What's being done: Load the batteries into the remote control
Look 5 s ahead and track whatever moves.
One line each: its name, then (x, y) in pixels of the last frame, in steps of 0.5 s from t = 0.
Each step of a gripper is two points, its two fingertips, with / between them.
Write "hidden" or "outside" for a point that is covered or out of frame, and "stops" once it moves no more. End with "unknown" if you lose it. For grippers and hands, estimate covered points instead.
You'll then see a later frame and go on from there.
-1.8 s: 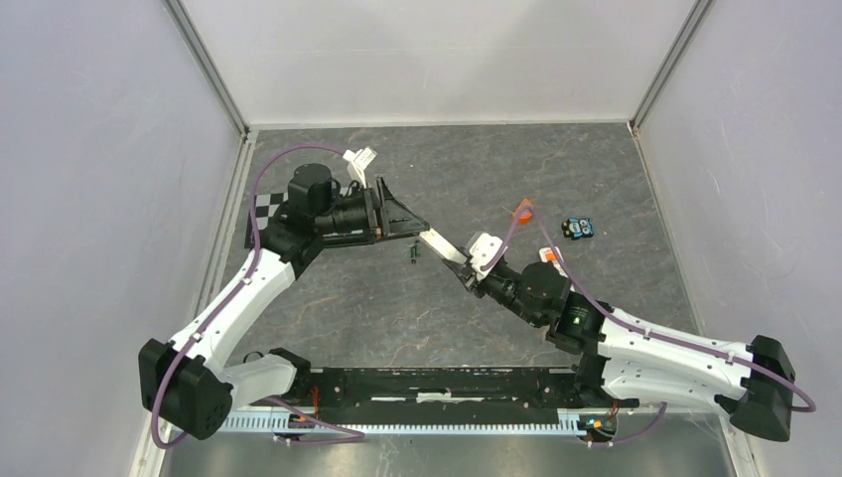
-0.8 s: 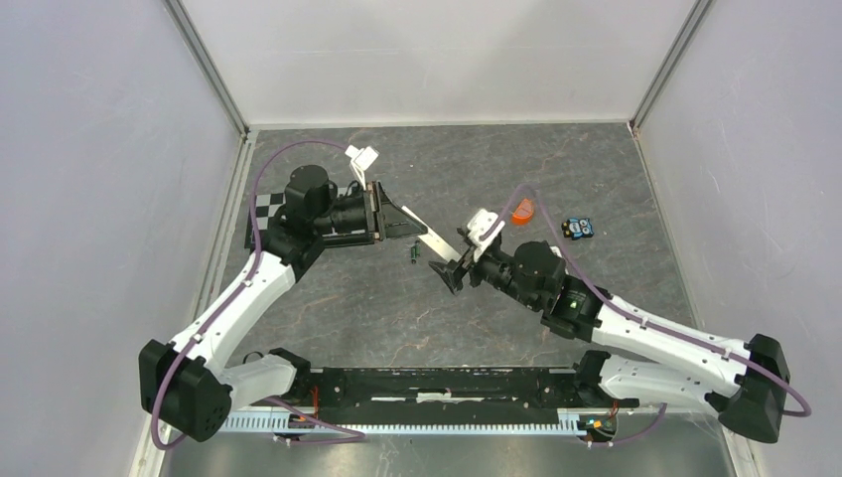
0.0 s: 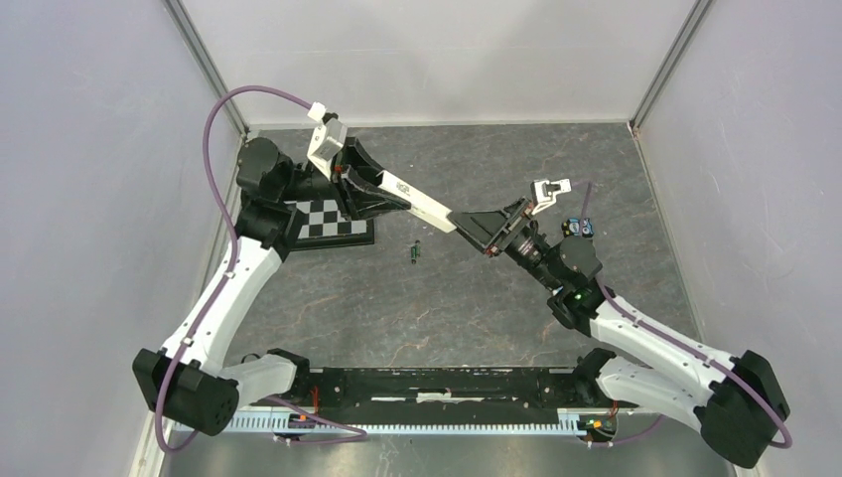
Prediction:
white remote control: (412, 198) (413, 197) (415, 197) (417, 198) (405, 188) (401, 189) (398, 197) (391, 199) stops
white battery cover: (418, 200) (420, 200) (421, 199) (422, 200) (411, 189) (407, 191) (405, 200) (399, 201) (399, 201) (401, 200) (415, 212)
robot's left gripper: (412, 188)/(411, 202) (413, 181)/(411, 196) (412, 183)/(409, 198) (412, 185)/(409, 199) (402, 177)/(400, 190) (394, 178)/(393, 190) (393, 187)/(392, 200) (387, 189)/(386, 201) stops
robot's right gripper: (450, 214)/(451, 219) (446, 205)/(432, 209) (438, 201)/(429, 203) (441, 207)/(434, 208) (450, 212)/(440, 215) (446, 218)/(436, 224) (435, 212)/(432, 215) (432, 215)/(432, 215) (431, 218)/(429, 221) (430, 223)/(430, 223) (435, 218)/(435, 218)

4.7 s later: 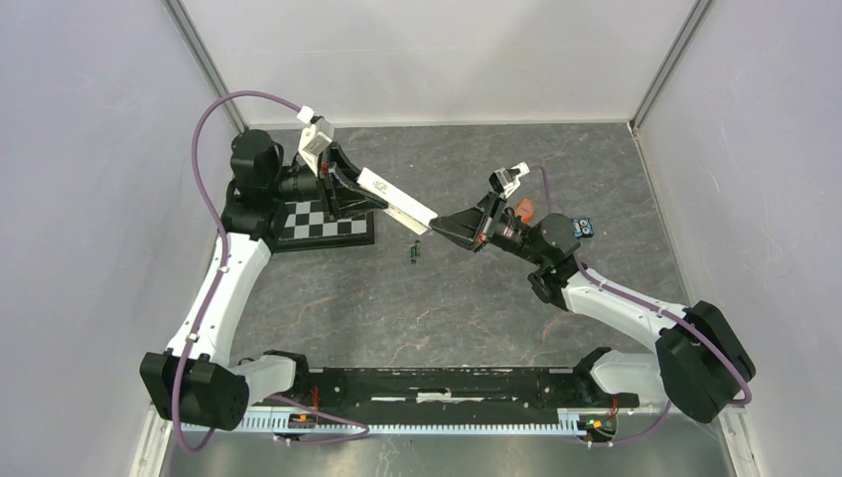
white remote control: (392, 202) (391, 204) (390, 206) (389, 208) (397, 217) (407, 225) (411, 224) (415, 215) (412, 198) (405, 196) (403, 201)
white battery cover: (401, 199) (426, 222) (451, 246) (469, 267) stops
robot's left gripper: (388, 192)/(388, 203) (387, 192)/(388, 202) (387, 195)/(388, 206) (387, 198)/(387, 211) (394, 204)/(393, 217) (406, 215)/(404, 229) (405, 209)/(403, 224) (405, 184)/(404, 222) (392, 178)/(393, 179) (403, 184)/(404, 181) (410, 191)/(413, 191)
robot's right gripper: (430, 222)/(430, 222) (447, 213)/(447, 213) (475, 228)/(475, 228) (485, 275)/(496, 284) (464, 235)/(473, 232) (447, 239)/(438, 237) (442, 238)/(435, 239) (444, 226)/(440, 227) (444, 204)/(444, 203) (429, 208)/(429, 207) (438, 215)/(442, 211)

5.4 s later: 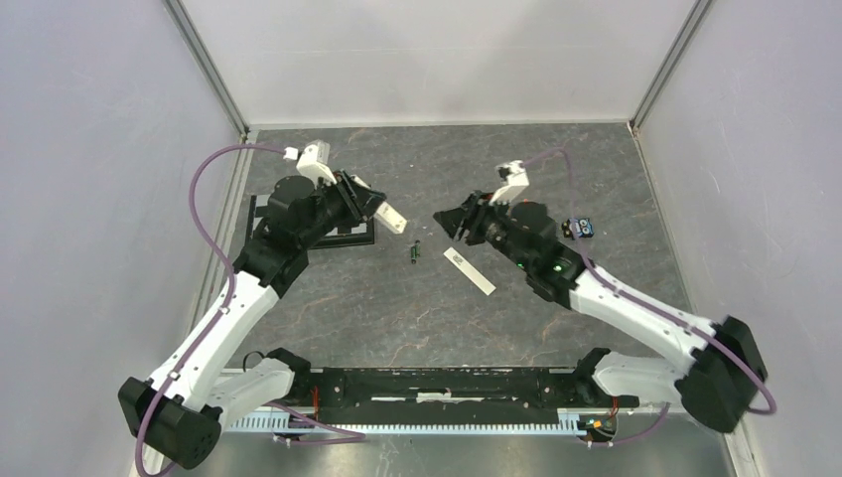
white remote control: (378, 204) (368, 214) (359, 223) (351, 231) (357, 232) (363, 233) (386, 230) (410, 228) (417, 226) stops
green and black battery: (413, 254) (407, 254) (401, 254) (392, 253) hidden hidden hidden (379, 249) stops
robot's left gripper: (376, 197)/(384, 195) (348, 215)/(357, 213) (349, 223)/(358, 221) (350, 224)/(358, 222) (349, 223)/(358, 221) (365, 227)/(373, 226) (408, 225)/(412, 227) (421, 222)/(424, 221) (424, 219)/(426, 216) stops
robot's right gripper: (435, 214)/(450, 212) (415, 252)/(422, 250) (417, 250)/(421, 249) (418, 248)/(422, 247) (420, 242)/(420, 242) (426, 231)/(426, 231) (466, 212)/(466, 212) (440, 230)/(440, 230) (430, 237)/(430, 237) (428, 240)/(431, 235) (432, 231)/(449, 216)

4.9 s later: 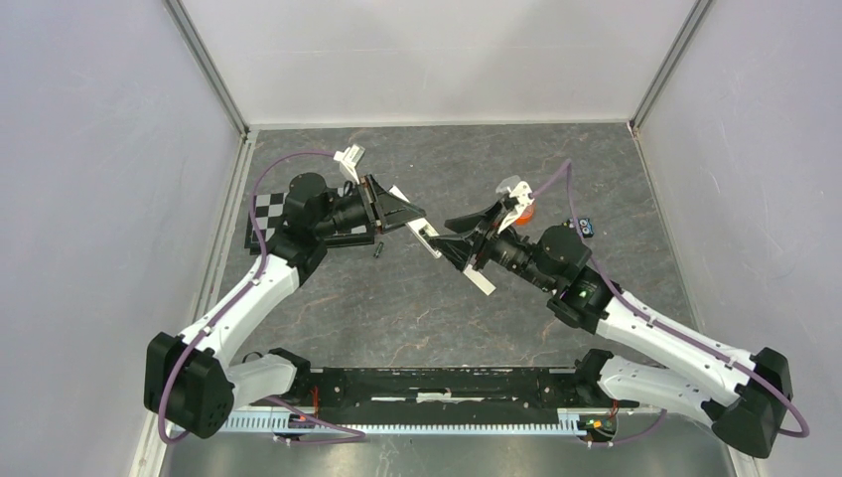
white remote control: (416, 223) (409, 215) (407, 216) (405, 217) (404, 217) (386, 217) (328, 223) (314, 227) (316, 228) (323, 230) (332, 235)
green and black battery: (426, 236) (421, 228) hidden hidden hidden (392, 233) (343, 234) (329, 236) (331, 238) (336, 241) (345, 246)
robot's left gripper: (422, 215)/(425, 212) (414, 205)/(417, 204) (414, 207)/(417, 206) (414, 210)/(417, 210) (412, 208)/(415, 208) (398, 208)/(404, 207) (317, 211)/(326, 209) (305, 216)/(315, 213) (308, 217)/(317, 214) (316, 219)/(325, 216) (327, 223)/(336, 221)
robot's right gripper: (431, 236)/(444, 221) (427, 235)/(446, 240) (416, 224)/(427, 235) (412, 226)/(420, 234) (410, 229)/(414, 234) (416, 229)/(433, 232) (395, 242)/(420, 237) (365, 245)/(390, 237) (382, 245)/(393, 242) (414, 253)/(414, 253) (440, 273)/(440, 273)

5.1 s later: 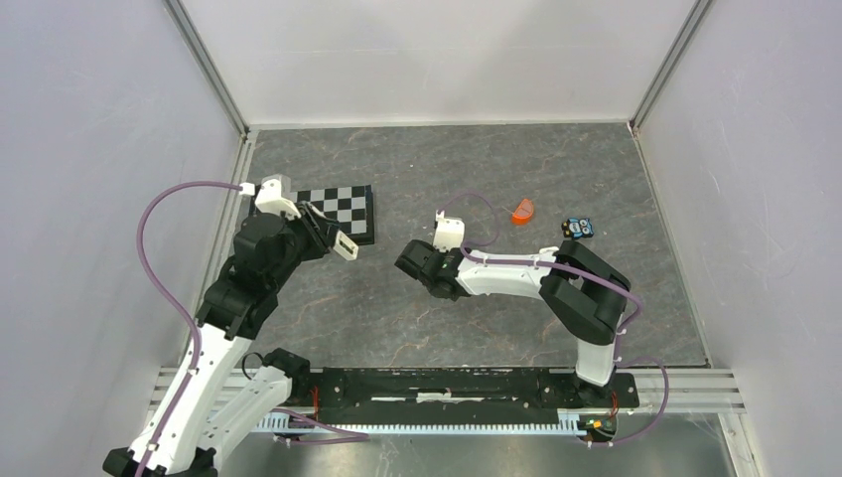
white remote control: (333, 236) (333, 235) (334, 227) (337, 223) (338, 223) (371, 225) (388, 233) (388, 234) (384, 231) stops
green and black battery: (346, 246) (346, 246) (346, 239) (349, 235) (350, 235) (384, 240) (402, 250) (401, 251) (396, 246) stops
robot's left gripper: (328, 223)/(337, 221) (329, 223)/(338, 221) (326, 212)/(336, 210) (331, 209)/(340, 207) (331, 209)/(340, 207) (371, 205)/(378, 205) (394, 219)/(398, 224) (392, 220)/(396, 224) (383, 215)/(389, 218) stops
robot's right gripper: (440, 273)/(441, 273) (430, 257)/(452, 253) (446, 280)/(448, 255) (447, 283)/(444, 264) (440, 275)/(440, 275) (445, 266)/(445, 266) (449, 234)/(449, 234) (450, 226)/(450, 226) (500, 259)/(500, 259) (512, 266)/(520, 270) (512, 238)/(527, 234)

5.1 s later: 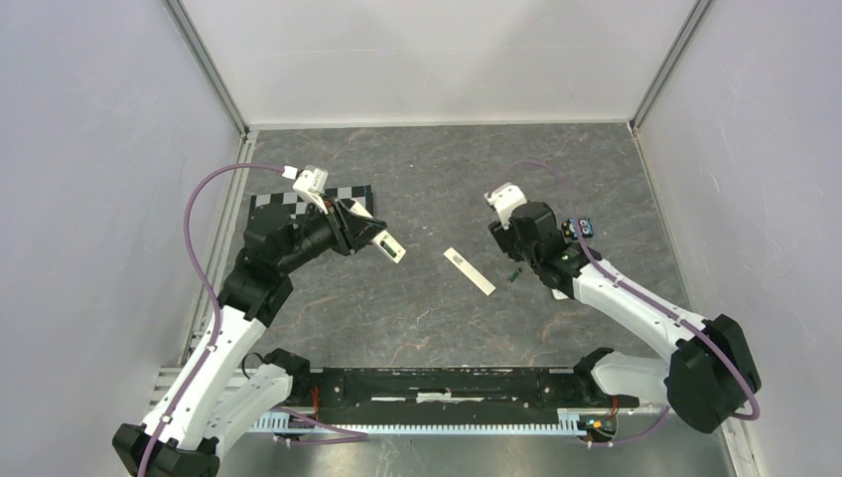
white remote control: (378, 232) (379, 232) (380, 231) (379, 233) (379, 235) (379, 235) (399, 250) (413, 259) stops
green and black battery: (389, 248) (391, 248) (391, 248) (389, 249) (389, 250) (389, 250) (409, 264) (423, 272) stops
green and black battery: (514, 274) hidden hidden hidden hidden hidden hidden (467, 231) hidden hidden hidden
robot's left gripper: (378, 220)/(385, 222) (379, 220)/(386, 221) (381, 220)/(387, 221) (380, 222)/(387, 223) (380, 223)/(386, 224) (380, 223)/(386, 224) (399, 239)/(404, 237) (414, 251)/(417, 247) stops
robot's right gripper: (508, 241)/(525, 229) (510, 275)/(514, 254) (512, 279)/(516, 260) (513, 280)/(515, 266) (512, 271)/(512, 268) (509, 269)/(509, 269) (492, 244)/(492, 244) (450, 255)/(450, 255) (433, 275)/(433, 275) stops

